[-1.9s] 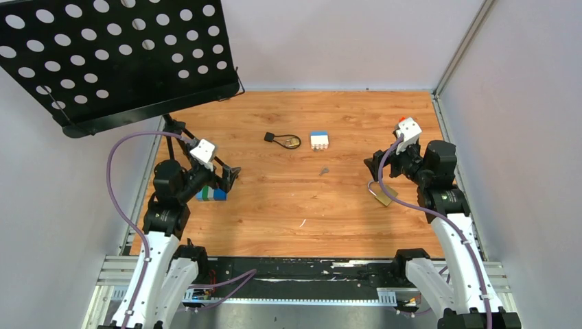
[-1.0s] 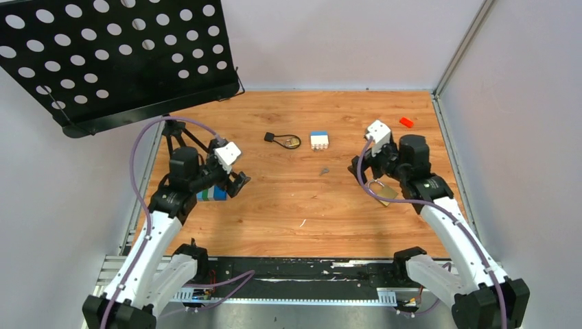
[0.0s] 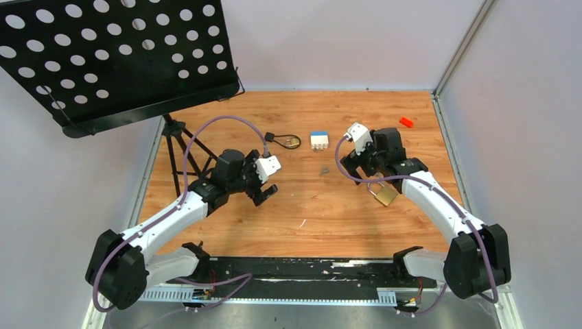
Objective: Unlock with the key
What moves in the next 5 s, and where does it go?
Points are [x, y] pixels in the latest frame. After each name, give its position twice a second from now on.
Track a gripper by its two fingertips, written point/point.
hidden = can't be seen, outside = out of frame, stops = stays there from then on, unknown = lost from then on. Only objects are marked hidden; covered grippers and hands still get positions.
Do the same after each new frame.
robot's right gripper: [350, 172]/[369, 154] [372, 192]/[391, 176] [345, 173]/[359, 158] [320, 166]/[330, 154] [329, 164]/[339, 154] [324, 168]/[332, 160] [321, 170]/[326, 165] [322, 170]/[325, 167] [323, 169]/[325, 168] [327, 168]/[330, 165] [328, 167]/[330, 165]

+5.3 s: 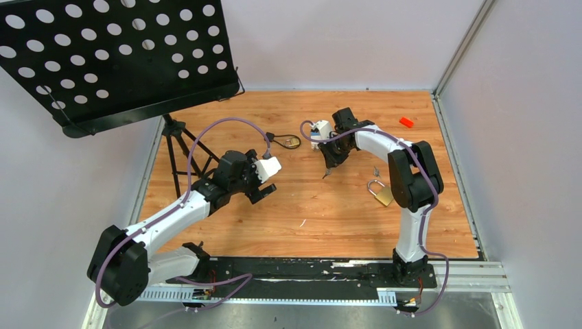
small silver key: [326, 174] [326, 175] [325, 177] [324, 180] [324, 177] [323, 165] [318, 153] [317, 148] [316, 149] stops
robot's left gripper: [254, 167]/[267, 188] [254, 167]/[267, 188] [254, 167]/[267, 188] [254, 167]/[267, 188] [255, 167]/[267, 189] [276, 169]/[286, 190] [303, 148]/[311, 167] [314, 150]/[320, 165] [317, 150]/[321, 160] [319, 155]/[319, 156] [319, 159]/[319, 159]
robot's right gripper: [328, 167]/[329, 166] [328, 168]/[329, 167] [326, 170]/[328, 169] [326, 173]/[327, 172] [326, 173]/[326, 173] [325, 159]/[325, 159] [321, 148]/[321, 148] [318, 143]/[318, 143] [317, 143]/[317, 143] [318, 145]/[318, 145] [321, 146]/[322, 146]

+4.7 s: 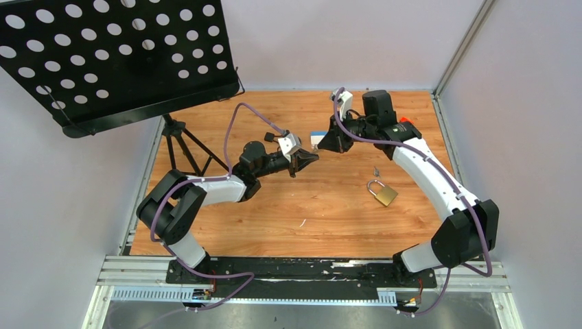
small silver key: [316, 153] [317, 154] [316, 160] [312, 170] [307, 178] [306, 181] [306, 182] [306, 183] [306, 183] [308, 184] [310, 186]
robot's left gripper: [319, 157]/[319, 157] [318, 161]/[318, 161] [315, 166]/[315, 166] [311, 175]/[311, 175] [306, 184]/[306, 184] [307, 186]/[307, 186] [306, 186]/[306, 186] [306, 186]/[306, 186] [305, 186]/[305, 186] [306, 187]/[306, 187] [305, 177]/[306, 193]
robot's right gripper: [319, 145]/[319, 145] [323, 148]/[324, 148] [323, 154]/[324, 153] [319, 162]/[326, 150] [310, 172]/[313, 161] [304, 177]/[305, 171] [306, 179]/[307, 174] [306, 180]/[307, 177] [306, 180]/[307, 178] [308, 181]/[308, 180] [313, 183]/[313, 183]

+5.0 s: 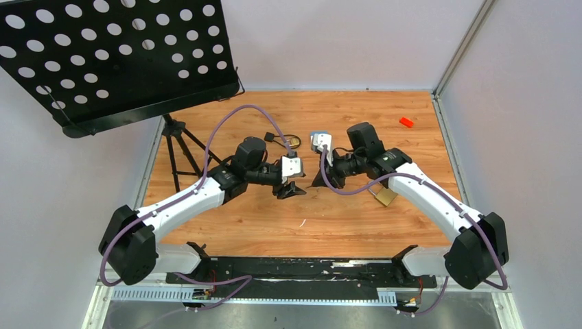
small silver key: [310, 186] [329, 167] [380, 154] [397, 178] [396, 187] [391, 190] [398, 186] [410, 180] [404, 177] [382, 176] [359, 175]
brass padlock: [383, 193] [383, 193] [383, 193] [383, 193] [382, 193] [379, 194] [377, 195] hidden hidden hidden [309, 198]
robot's left gripper: [306, 177]/[306, 193] [295, 164]/[299, 181] [314, 166]/[318, 184] [321, 176]/[325, 192] [320, 178]/[323, 193] [323, 176]/[327, 192] [361, 177]/[364, 193] [375, 192]/[379, 209] [377, 194]/[380, 208] [343, 201]/[346, 214] [306, 194]/[313, 207]
robot's right gripper: [313, 183]/[313, 183] [332, 166]/[332, 165] [384, 152]/[385, 152] [399, 177]/[400, 177] [400, 186]/[400, 186] [392, 189]/[393, 188] [396, 184]/[397, 184] [420, 173]/[420, 173] [417, 176]/[417, 176] [404, 172]/[405, 172] [363, 173]/[363, 172]

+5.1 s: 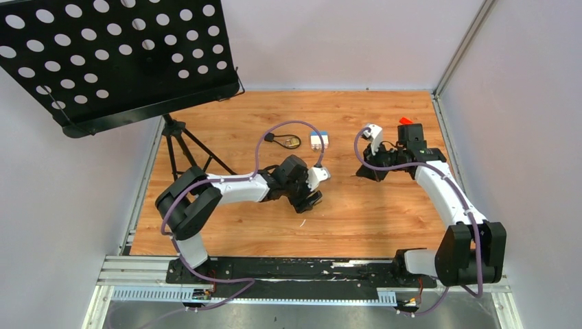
small silver key: [356, 175] [356, 177] [356, 178] [356, 178] [356, 178] [357, 178] [357, 179] [357, 179] [357, 177] [351, 179] [339, 190]
brass padlock: [309, 198] [307, 199] [305, 199] [305, 199] [305, 199] [305, 199] [305, 199] [305, 199] [304, 200] [303, 206] [303, 210]
robot's left gripper: [304, 194]/[311, 208] [302, 186]/[303, 208] [314, 185]/[304, 206] [314, 192]/[300, 208] [316, 194]/[301, 208] [313, 196]/[300, 208] [312, 196]/[298, 210] [311, 196]/[297, 209] [310, 198]/[297, 210] [306, 209]/[296, 223] [310, 205]/[300, 221]
robot's right gripper: [358, 173]/[358, 173] [356, 172]/[356, 172] [356, 174]/[356, 174] [356, 176]/[356, 175] [356, 176]/[356, 175] [356, 176]/[356, 176] [355, 177]/[356, 176] [355, 177]/[355, 176] [355, 177]/[356, 176] [356, 174]/[356, 174] [339, 196]/[339, 195]

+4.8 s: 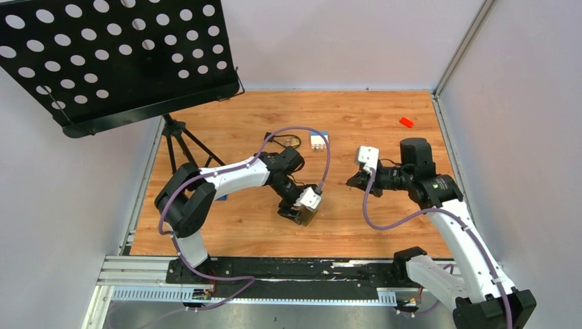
small silver key: [346, 184] [332, 196] [322, 205] [321, 206] [322, 209] stops
robot's right gripper: [346, 183]/[346, 182] [331, 206]/[331, 205] [320, 209]/[320, 208] [320, 207]/[320, 207] [324, 212]/[324, 211] stops

